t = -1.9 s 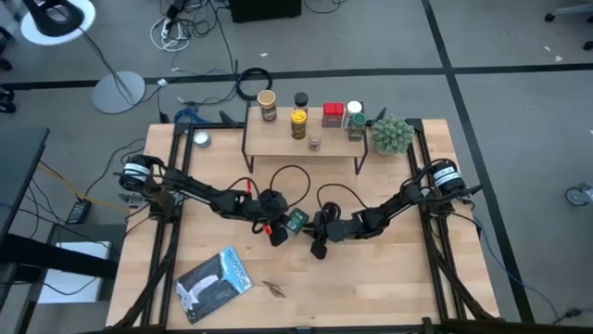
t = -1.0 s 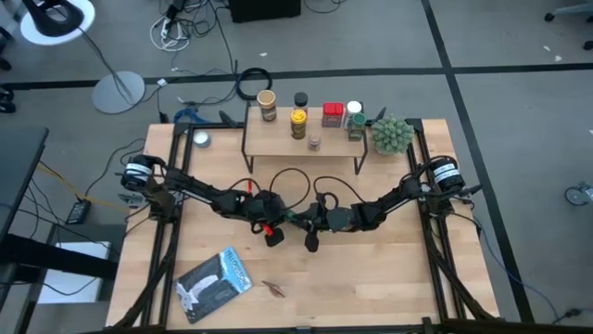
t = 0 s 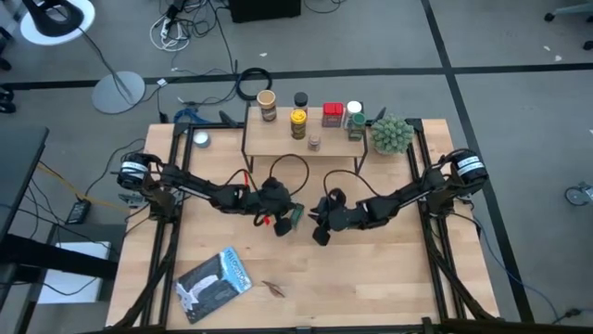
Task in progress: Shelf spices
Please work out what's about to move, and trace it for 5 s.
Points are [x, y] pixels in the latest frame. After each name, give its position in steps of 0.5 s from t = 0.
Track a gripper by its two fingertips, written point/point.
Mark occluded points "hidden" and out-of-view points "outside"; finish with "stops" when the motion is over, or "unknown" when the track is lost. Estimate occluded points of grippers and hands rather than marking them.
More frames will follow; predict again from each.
robot's left gripper: [296, 206]/[296, 206] [300, 213]/[300, 213] [303, 213]/[303, 213] [315, 207]/[316, 212] [318, 201]/[321, 213] [295, 199]/[302, 209] [309, 195]/[314, 206] [314, 193]/[319, 205] [309, 196]/[314, 209] [307, 197]/[315, 212] [291, 203]/[301, 214]
robot's right gripper: [309, 216]/[311, 212] [312, 214]/[314, 210] [340, 208]/[343, 205] [347, 213]/[350, 210] stops

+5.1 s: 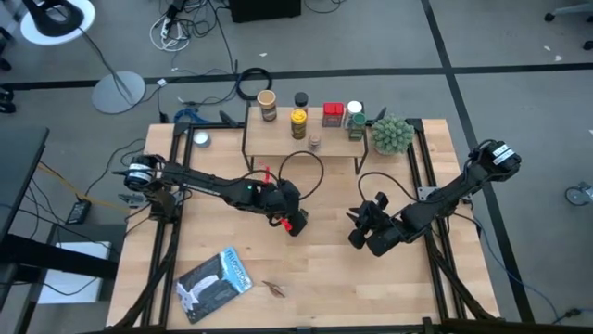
robot's left gripper: [291, 204]/[301, 216] [291, 215]/[300, 226] [293, 215]/[297, 220] [306, 210]/[309, 215] [316, 205]/[318, 211] [314, 210]/[314, 216] stops
robot's right gripper: [347, 214]/[350, 210] [347, 214]/[350, 210] [347, 214]/[349, 210] [345, 217]/[347, 212] [348, 217]/[351, 213] [347, 215]/[349, 210] [333, 213]/[336, 202] [331, 221]/[333, 202] [329, 220]/[330, 202] [326, 215]/[326, 202] [326, 212]/[326, 204]

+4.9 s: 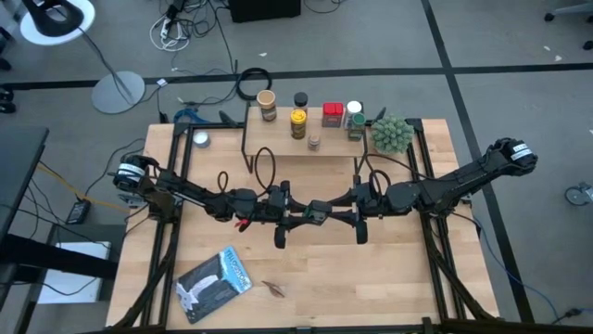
dark green spice container: [318, 212] [318, 212] [318, 212] [318, 212] [323, 205] [331, 192] [334, 176] [332, 154] [330, 136] stops
robot's right gripper: [326, 212]/[326, 204] [326, 212]/[326, 203] [326, 213]/[326, 204] [326, 212]/[326, 204] [328, 212]/[328, 203] [337, 202]/[338, 193] [342, 168]/[345, 160] [333, 142]/[338, 136] [332, 139]/[338, 132] [333, 138]/[343, 127] [337, 151]/[342, 144]

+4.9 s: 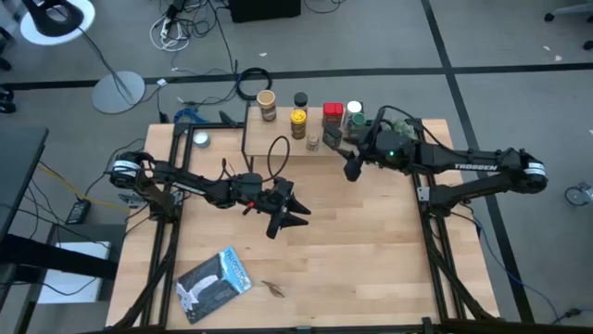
robot's left gripper: [311, 213]/[308, 222] [311, 210]/[309, 220] [310, 211]/[309, 221] [310, 211]/[309, 221] [311, 210]/[309, 220] [311, 211]/[309, 220] [310, 211]/[309, 220] [310, 209]/[309, 219] [295, 197]/[296, 209] [262, 203]/[262, 214] [257, 223]/[256, 234]
robot's right gripper: [336, 150]/[343, 140] [333, 151]/[333, 150] [334, 140]/[334, 140] [339, 137]/[339, 137] [338, 132]/[338, 132] [340, 131]/[340, 131] [340, 130]/[340, 130] [335, 148]/[335, 148] [341, 186]/[341, 186] [333, 222]/[333, 222] [299, 252]/[299, 252]

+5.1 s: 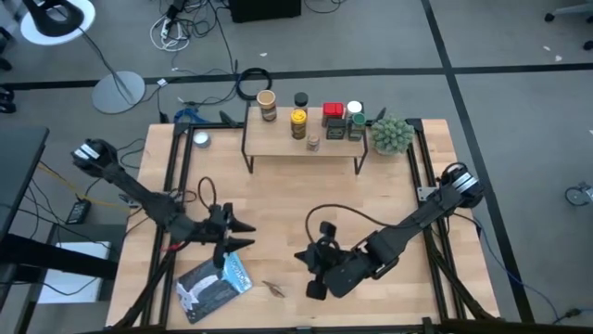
orange spice packet: [274, 289] [274, 289] [274, 289] [274, 289] [274, 289] [276, 286] [298, 246] [313, 225] [306, 220] [302, 216] [300, 211]
robot's left gripper: [256, 229]/[255, 241] [254, 239]/[254, 250] [258, 244]/[259, 257] [259, 248]/[259, 261] [259, 249]/[259, 262] [259, 250]/[259, 263] [263, 234]/[265, 247] [282, 215]/[283, 227] [296, 201]/[297, 214] [300, 202]/[301, 215] [304, 199]/[304, 206]
robot's right gripper: [296, 255]/[296, 255] [287, 267]/[287, 265] [280, 285]/[282, 270] [277, 295]/[279, 279] [278, 301]/[279, 287] [281, 286]/[281, 285] [302, 247]/[302, 247] [327, 220]/[327, 220] [315, 217]/[315, 217] [309, 207]/[309, 207] [310, 205]/[310, 205]

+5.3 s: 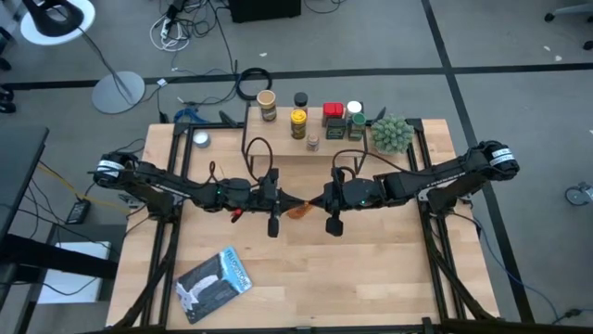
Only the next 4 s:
orange spice packet: [299, 210] [299, 207] [284, 179] [266, 146] [263, 131] stops
robot's left gripper: [304, 202]/[304, 202] [304, 200]/[304, 200] [284, 181]/[284, 181] [261, 136]/[261, 136] [261, 123]/[261, 123] [261, 120]/[261, 120] [261, 120]/[261, 121] [260, 119]/[261, 123] [254, 116]/[255, 119]
robot's right gripper: [310, 204]/[310, 203] [310, 208]/[310, 200] [323, 208]/[324, 194] [322, 217]/[324, 204] [320, 213]/[322, 201] stops

